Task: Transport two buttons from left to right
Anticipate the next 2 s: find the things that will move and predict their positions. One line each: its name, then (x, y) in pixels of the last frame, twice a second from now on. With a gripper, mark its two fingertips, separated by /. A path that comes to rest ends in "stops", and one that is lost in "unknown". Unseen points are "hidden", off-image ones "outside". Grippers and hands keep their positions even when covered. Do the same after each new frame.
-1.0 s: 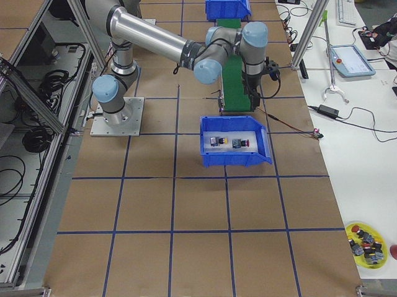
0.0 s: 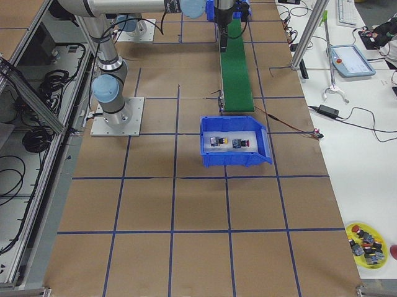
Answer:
robot's right gripper: (222, 39)/(223, 52) (216, 38)/(215, 51) stops

